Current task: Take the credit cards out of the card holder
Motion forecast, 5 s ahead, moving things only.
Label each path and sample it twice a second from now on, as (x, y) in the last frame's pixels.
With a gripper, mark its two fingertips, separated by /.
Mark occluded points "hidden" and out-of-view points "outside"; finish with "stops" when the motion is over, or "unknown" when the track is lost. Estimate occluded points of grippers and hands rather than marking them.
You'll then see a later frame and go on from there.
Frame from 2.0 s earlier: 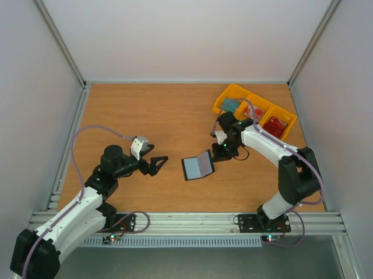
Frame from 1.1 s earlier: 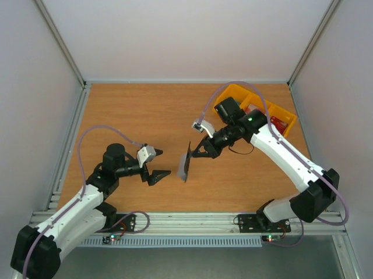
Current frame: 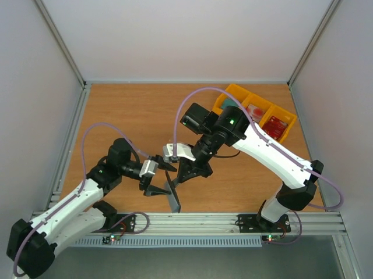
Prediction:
black card holder: (173, 192) (175, 185) (176, 178) (175, 173) (175, 171) (178, 154) (180, 133) (177, 131) (174, 134) (173, 133) (174, 137)
robot's left gripper: (176, 169)/(170, 191) (177, 183)/(176, 186) (175, 177)/(175, 179) (174, 172)/(174, 173) (174, 169)/(174, 171) (172, 154)/(175, 173) (171, 136)/(175, 159) (168, 144)/(168, 146) (166, 144)/(166, 146) (167, 139)/(167, 140) (170, 144)/(170, 145)
robot's right gripper: (179, 182)/(179, 182) (183, 177)/(183, 177) (197, 173)/(192, 148) (190, 183)/(186, 158) (180, 181)/(178, 172) (186, 160)/(185, 158) (184, 136)/(183, 134) (183, 137)/(182, 136) (177, 140)/(177, 137) (177, 151)/(179, 133) (174, 159)/(175, 134)

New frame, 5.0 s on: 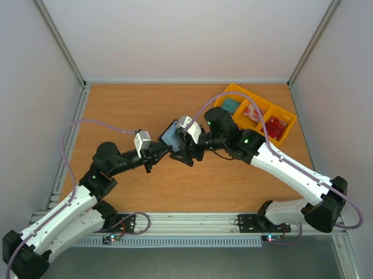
black card holder: (174, 137) (174, 138) (175, 139) (177, 138) (176, 140) (175, 143) (172, 144) (171, 146) (172, 148) (172, 149) (169, 146)
robot's left gripper: (170, 144)/(170, 145) (171, 146)/(171, 147) (171, 147)/(173, 152) (170, 147)/(172, 154) (170, 147)/(172, 152) (171, 149)/(172, 153) (170, 148)/(173, 156) (171, 151)/(173, 157) (171, 152)/(173, 161) (172, 158)/(172, 159) (170, 153)/(170, 154)
robot's right gripper: (174, 159)/(175, 134) (177, 153)/(178, 140) (177, 159)/(177, 148) (182, 153)/(182, 143) (182, 157)/(180, 148) (181, 160)/(179, 153) (178, 159)/(177, 153) (176, 160)/(175, 155) (177, 162)/(176, 158) (178, 163)/(176, 156) (174, 163)/(174, 146)

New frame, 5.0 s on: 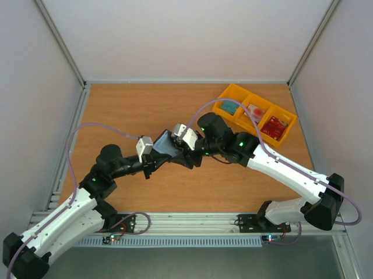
black card holder: (169, 146) (168, 144) (171, 145) (173, 143) (178, 137) (176, 135) (171, 138) (166, 142) (166, 137) (169, 138) (171, 140)
robot's left gripper: (170, 153)/(170, 154) (169, 152)/(169, 152) (170, 154)/(171, 155) (168, 149)/(168, 151) (165, 140)/(167, 146) (167, 142)/(167, 143) (166, 137)/(167, 141) (167, 142)/(168, 146) (161, 140)/(161, 140) (164, 147)/(164, 147) (164, 147)/(165, 147)
robot's right gripper: (174, 163)/(174, 145) (174, 154)/(175, 145) (178, 155)/(178, 148) (182, 155)/(180, 148) (184, 151)/(183, 145) (182, 149)/(181, 144) (177, 153)/(176, 148) (173, 155)/(172, 151) (182, 148)/(184, 131) (183, 154)/(186, 136) (185, 155)/(187, 133)

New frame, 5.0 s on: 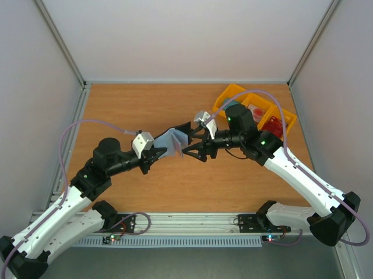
robot's left gripper: (164, 147)/(165, 147) (167, 147)/(167, 148) (167, 147)/(167, 148) (167, 146)/(167, 147) (167, 146)/(167, 147) (167, 146)/(167, 147) (167, 145)/(168, 146) (167, 145)/(168, 145) (171, 151)/(171, 152) (170, 148)/(174, 160) (169, 142)/(176, 160)
robot's right gripper: (185, 154)/(187, 133) (182, 148)/(186, 130) (190, 151)/(192, 130) (186, 159)/(186, 148) (178, 166)/(176, 153) (184, 164)/(183, 152) (181, 150)/(182, 143) (183, 142)/(186, 131) (178, 152)/(178, 146) (178, 147)/(178, 147) (181, 140)/(181, 140)

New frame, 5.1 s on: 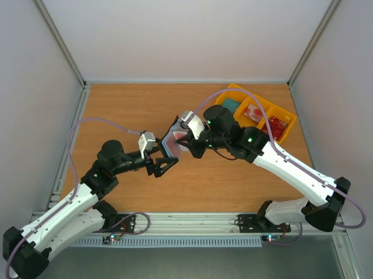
black card holder: (174, 139) (172, 142) (172, 141) (176, 146) (181, 153) (182, 155) (186, 150) (187, 150) (187, 149) (184, 149) (180, 149)
robot's left gripper: (169, 141)/(177, 159) (171, 148)/(171, 148) (169, 148)/(169, 148) (172, 153)/(172, 153) (174, 160)/(174, 161) (174, 158)/(174, 159) (170, 156)/(171, 160) (169, 158)/(169, 162) (171, 156)/(171, 161) (172, 156)/(173, 160) (173, 150)/(174, 158)
robot's right gripper: (178, 141)/(178, 141) (180, 145)/(180, 145) (195, 140)/(198, 130) (189, 155)/(191, 130) (191, 155)/(191, 130) (188, 154)/(188, 153) (194, 149)/(194, 148) (197, 149)/(197, 147) (196, 147)/(195, 146) (192, 149)/(192, 147) (187, 148)/(187, 146)

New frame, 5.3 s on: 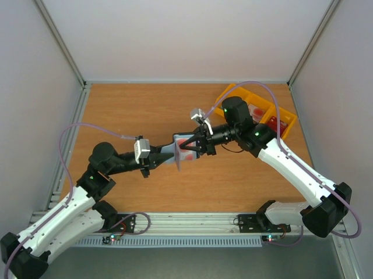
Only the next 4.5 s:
black card holder: (178, 149) (174, 141) (175, 144) (183, 135) (173, 143) (170, 146) (170, 148) stops
robot's left gripper: (173, 151)/(173, 152) (165, 140)/(165, 141) (166, 143)/(166, 143) (153, 132)/(160, 140) (171, 145)/(172, 152) (169, 145)/(170, 150) (168, 147)/(170, 155) (169, 148)/(170, 155) (170, 151)/(170, 151) (171, 150)/(171, 153)
robot's right gripper: (181, 148)/(180, 146) (184, 159)/(184, 143) (183, 149)/(183, 147) (191, 141)/(192, 139) (179, 140)/(180, 139) (175, 158)/(175, 156) stops

